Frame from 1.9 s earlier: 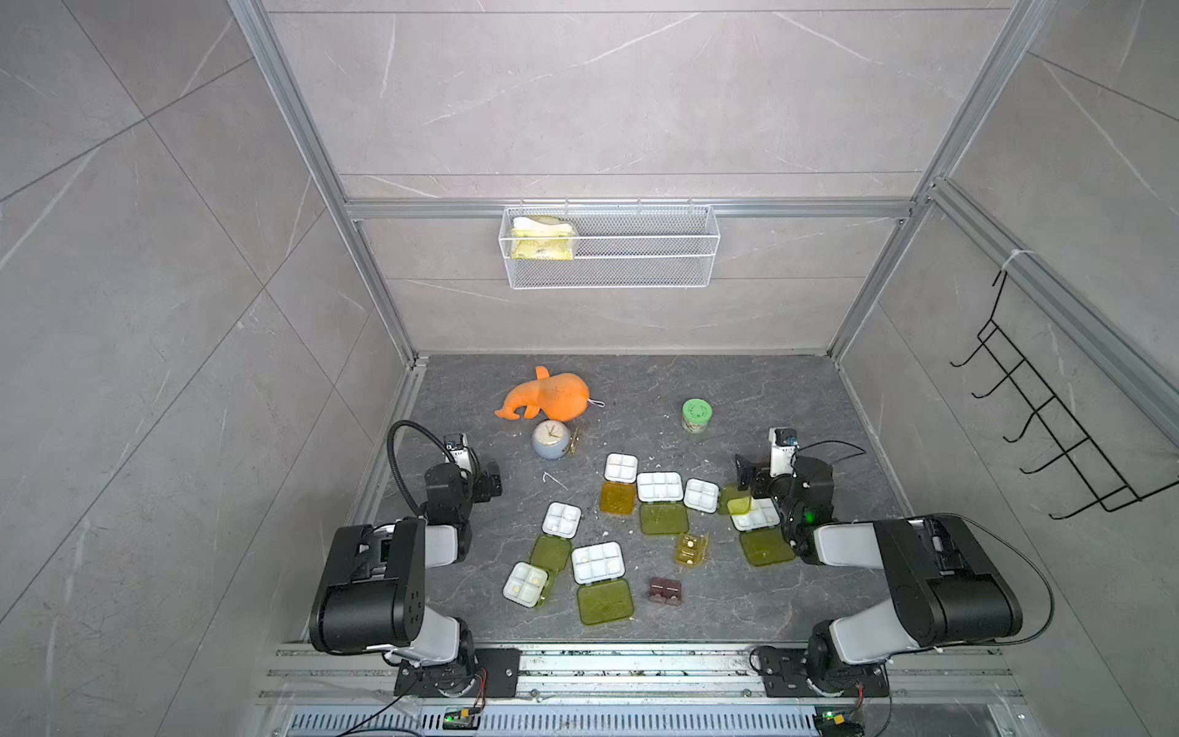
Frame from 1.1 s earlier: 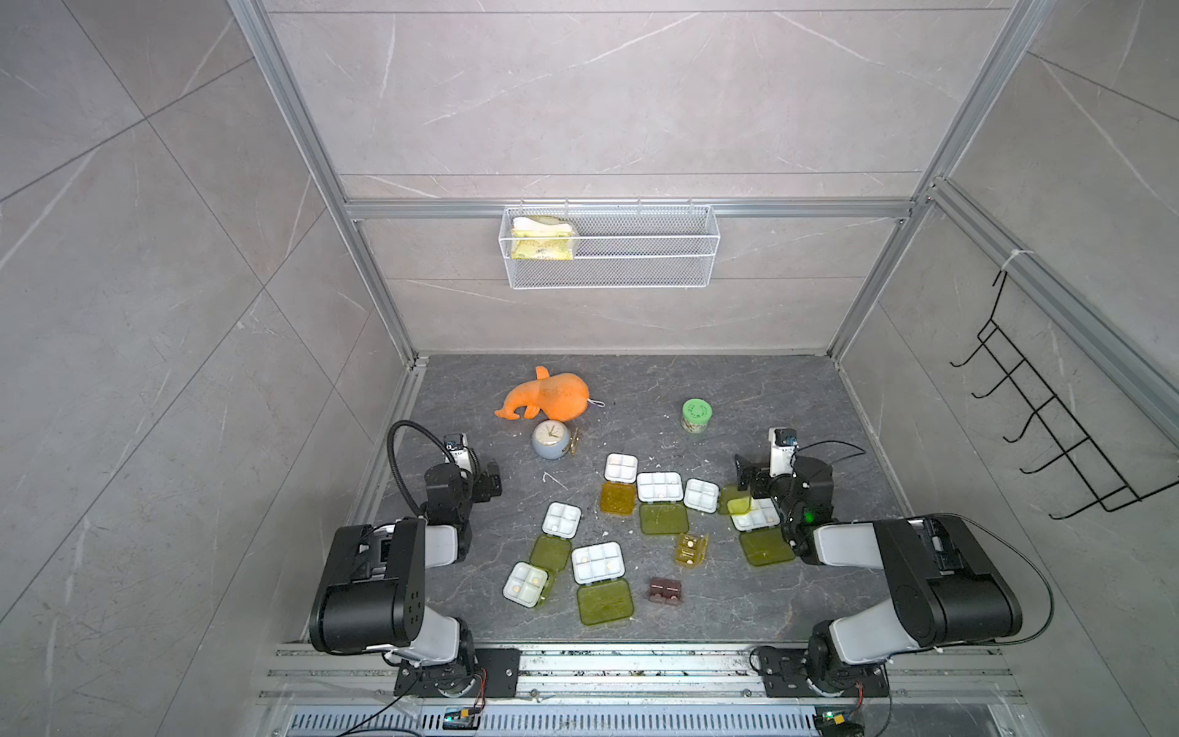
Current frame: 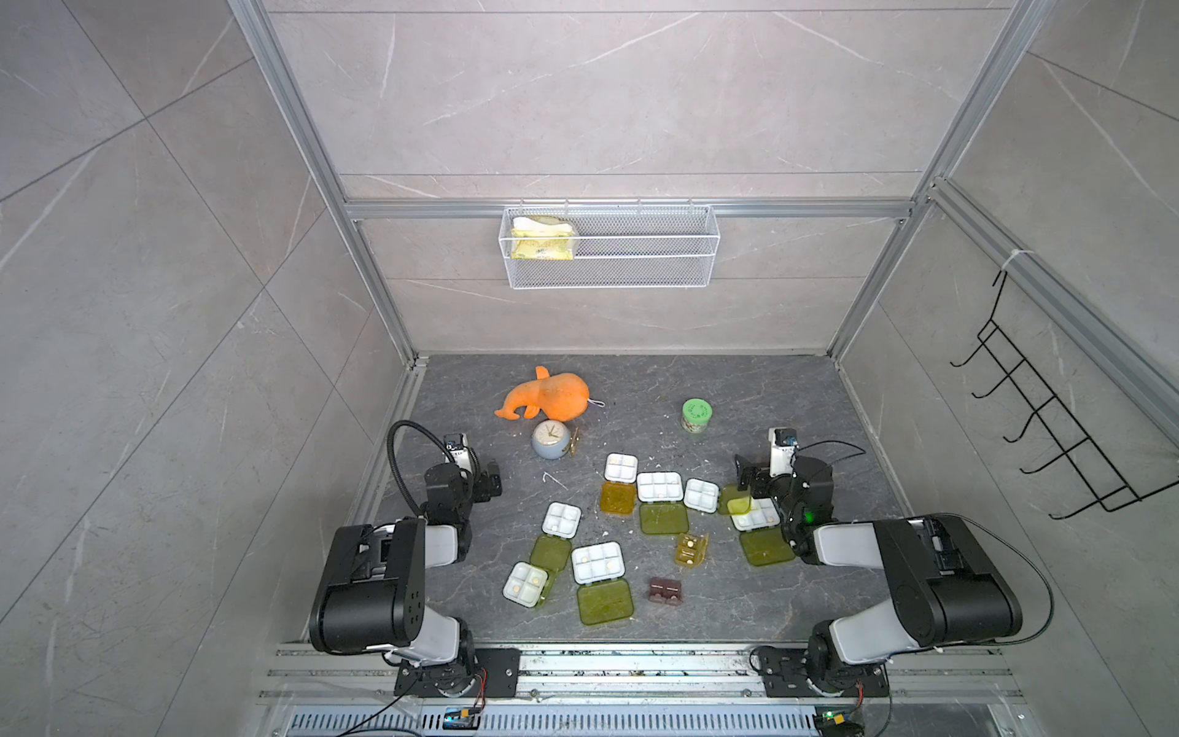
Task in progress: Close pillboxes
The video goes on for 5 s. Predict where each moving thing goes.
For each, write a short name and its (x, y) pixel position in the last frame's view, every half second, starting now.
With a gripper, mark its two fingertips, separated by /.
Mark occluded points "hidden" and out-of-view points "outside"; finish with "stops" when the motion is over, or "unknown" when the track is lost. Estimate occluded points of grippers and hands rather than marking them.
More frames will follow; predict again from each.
robot's left gripper: (449, 466)/(493, 462) (439, 464)/(483, 456) (417, 452)/(461, 431) (426, 433)/(467, 405) (467, 439)/(504, 412) (537, 453)/(579, 439) (581, 462)/(620, 448) (584, 463)/(619, 448) (600, 461)/(626, 447) (601, 470)/(625, 457) (618, 471)/(642, 458)
robot's right gripper: (737, 457)/(778, 454) (742, 454)/(785, 454) (753, 429)/(798, 432) (775, 360)/(818, 377) (726, 361)/(758, 379) (707, 421)/(742, 435) (702, 454)/(735, 470) (663, 453)/(693, 465) (656, 457)/(684, 468) (656, 463)/(682, 474) (665, 474)/(693, 483)

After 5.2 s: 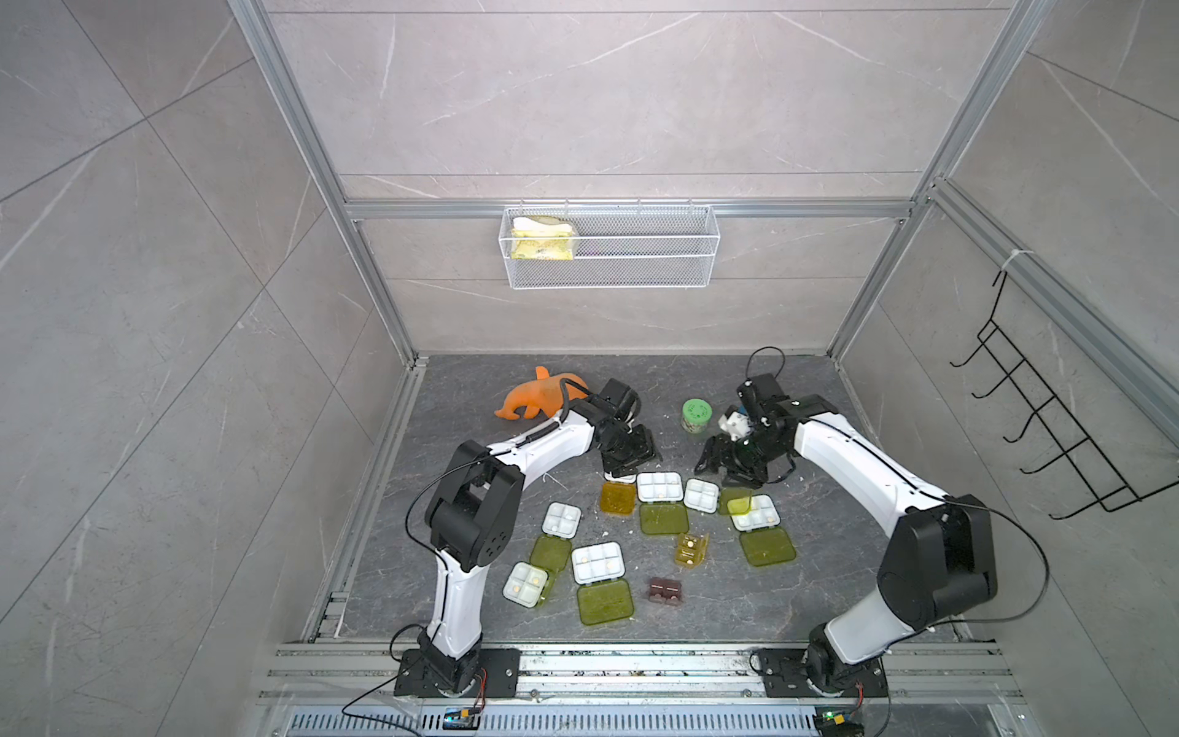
robot's left gripper: (640, 471)/(663, 460) (679, 471)/(698, 464) (688, 483)/(707, 477) (689, 486)/(708, 480) stops
robot's right gripper: (695, 473)/(722, 484) (739, 486)/(766, 500) (736, 493)/(762, 507) (732, 494)/(757, 509) (730, 497)/(754, 510) (726, 496)/(747, 509) (725, 495)/(745, 508) (725, 495)/(745, 508) (717, 491)/(737, 502) (709, 490)/(729, 501) (703, 489)/(723, 500)

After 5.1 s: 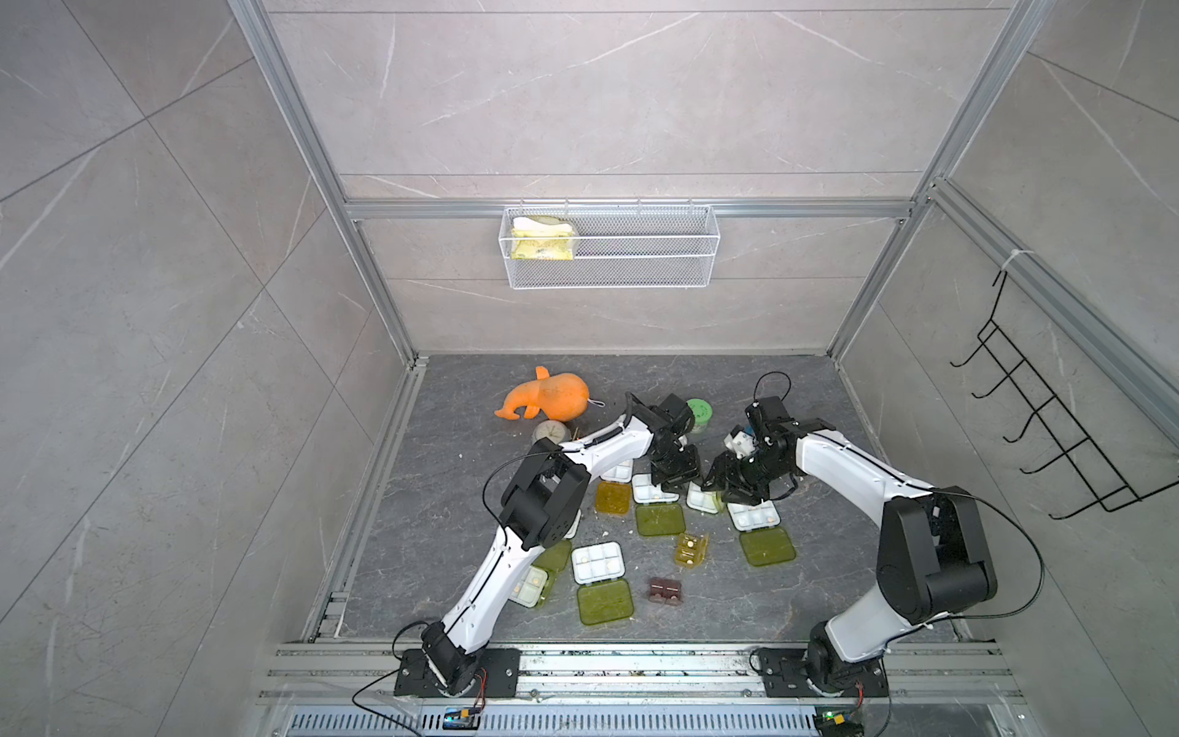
robot's left gripper: (690, 494)/(708, 488) (690, 493)/(708, 487) (689, 492)/(706, 487) (686, 492)/(704, 487) (680, 482)/(698, 477) (673, 477)/(691, 472) (670, 473)/(687, 469) (650, 480)/(666, 476) (643, 481)/(659, 477) stops
robot's right gripper: (702, 489)/(722, 499) (698, 490)/(719, 500) (697, 488)/(717, 498) (693, 486)/(713, 496) (692, 482)/(712, 492) (692, 478)/(712, 488) (692, 473)/(711, 482) (698, 469)/(707, 474) (699, 480)/(703, 482) (699, 491)/(702, 492) (699, 495)/(701, 496)

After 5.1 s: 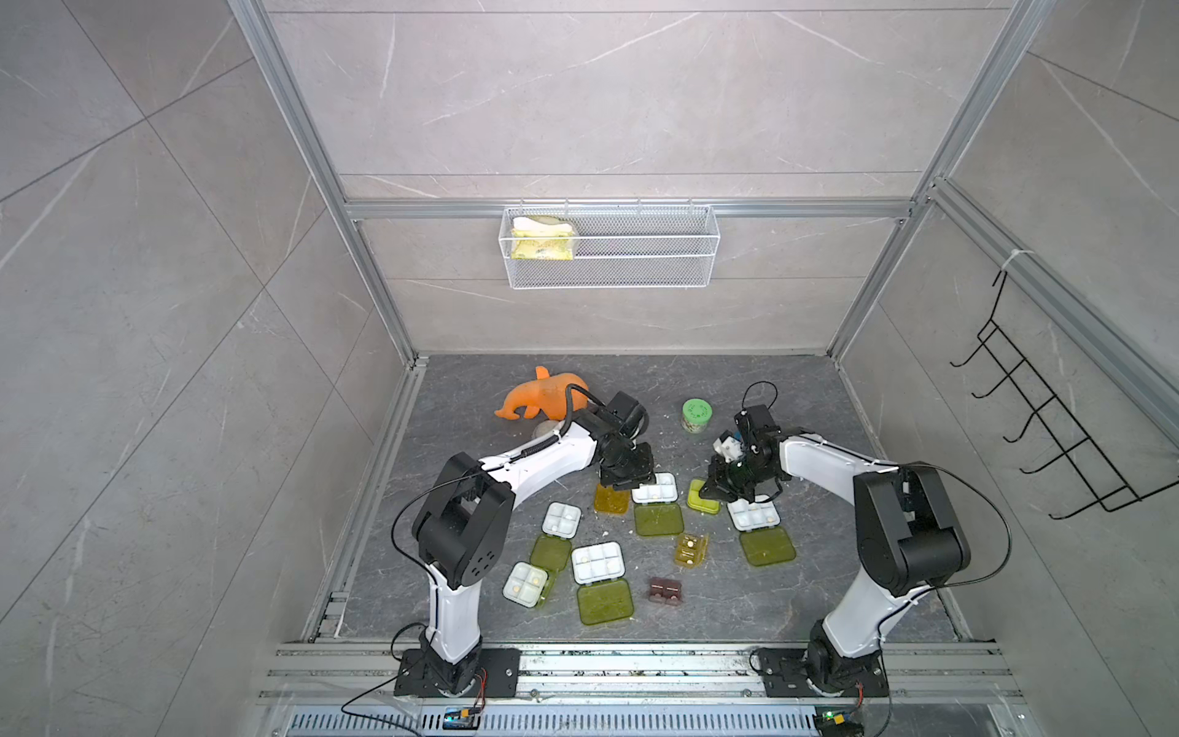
robot's left gripper: (640, 485)/(656, 481) (638, 488)/(654, 483) (638, 487)/(654, 483) (637, 489)/(653, 485) (639, 486)/(655, 482) (643, 480)/(669, 472) (654, 472)/(679, 465) (683, 464)/(708, 457) (702, 468)/(726, 462) (685, 485)/(709, 481) (662, 494)/(683, 491)
robot's right gripper: (699, 495)/(701, 496) (698, 495)/(700, 497) (697, 495)/(699, 496) (698, 496)/(699, 497) (699, 492)/(701, 493) (703, 477)/(717, 484) (710, 465)/(742, 479) (742, 488)/(777, 507) (758, 521)/(793, 546) (742, 528)/(773, 555) (728, 514)/(755, 539)

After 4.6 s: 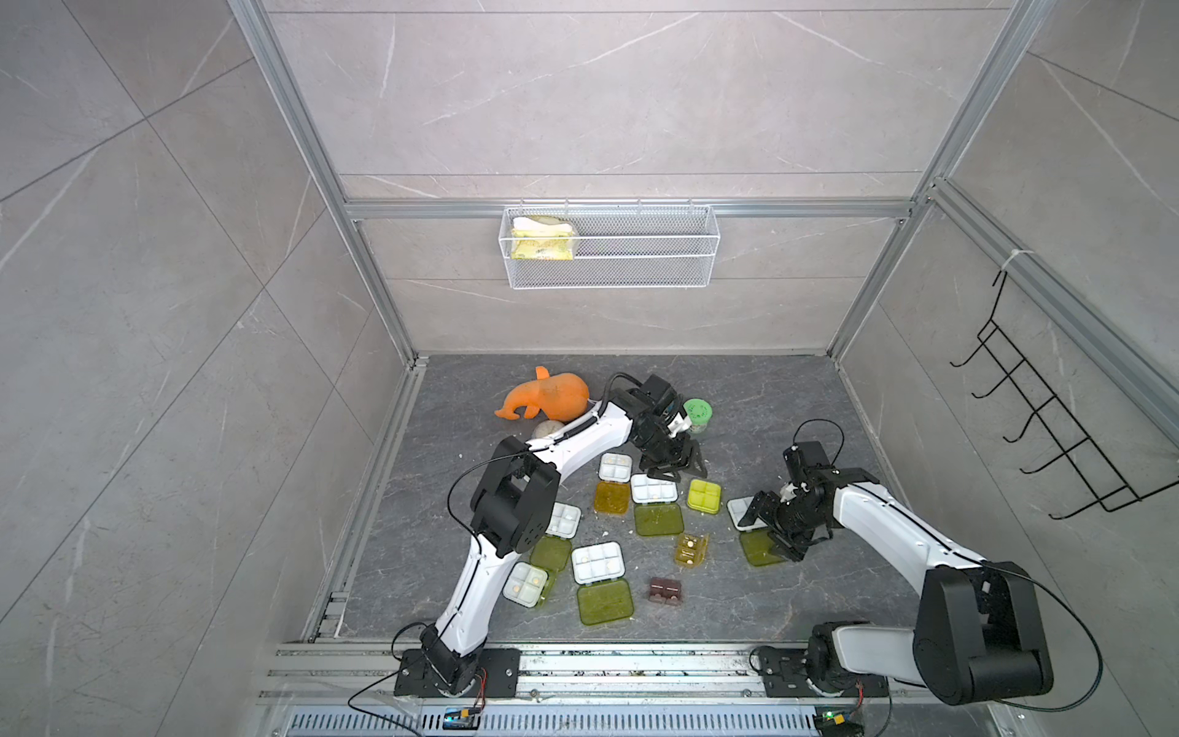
robot's left gripper: (682, 479)/(706, 475) (657, 502)/(677, 499) (650, 518)/(663, 517) (658, 527)/(666, 526) (668, 539)/(674, 539) (671, 541)/(676, 541) (671, 542)/(676, 542) (670, 542)/(675, 542) (668, 543)/(672, 543) (664, 547)/(669, 547) (656, 545)/(661, 545)
robot's right gripper: (740, 525)/(769, 550) (718, 520)/(746, 543) (698, 535)/(728, 554) (691, 526)/(720, 544) (689, 525)/(715, 541) (679, 525)/(704, 539) (672, 524)/(695, 537) (676, 526)/(688, 533) (680, 529)/(682, 531) (681, 540)/(683, 540) (679, 541)/(681, 541)

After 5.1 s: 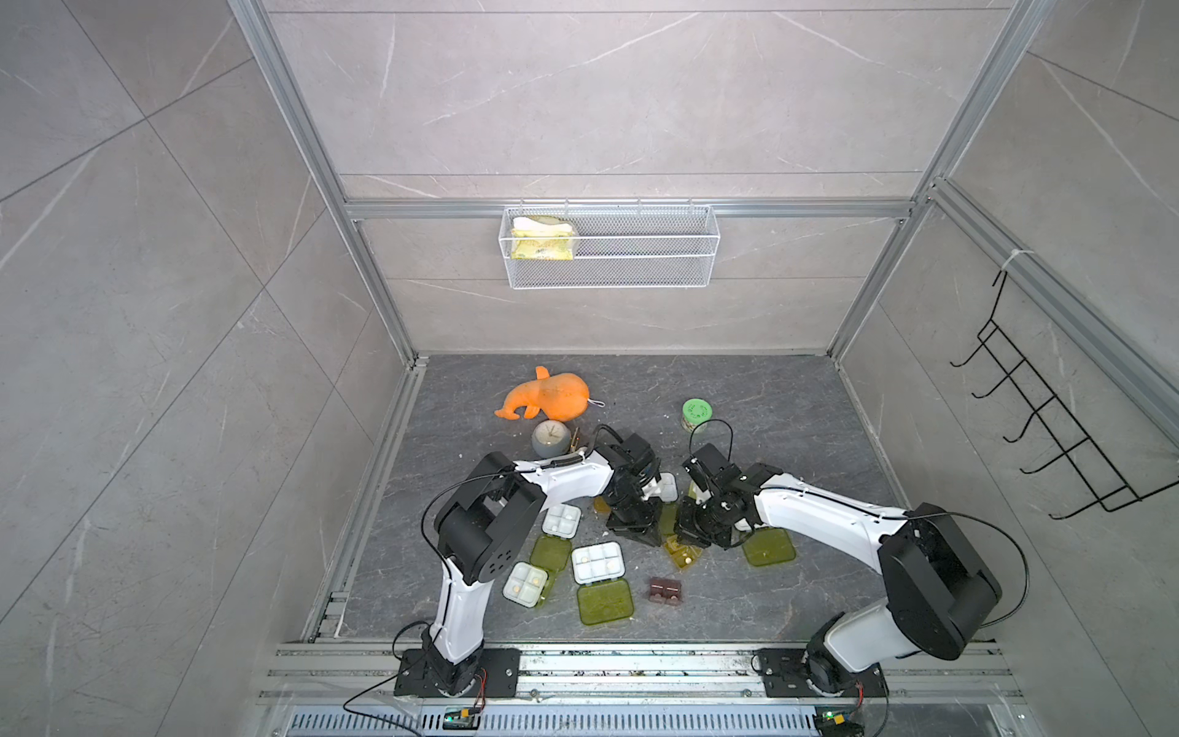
robot's right gripper: (679, 540)/(680, 540) (678, 542)/(679, 543) (678, 543)/(679, 543) (678, 543)/(679, 543) (678, 543)/(679, 543) (678, 542)/(680, 542) (684, 525)/(685, 525) (705, 540)/(706, 541) (704, 544)/(705, 545) (693, 543)/(695, 544) (690, 552)/(691, 552)

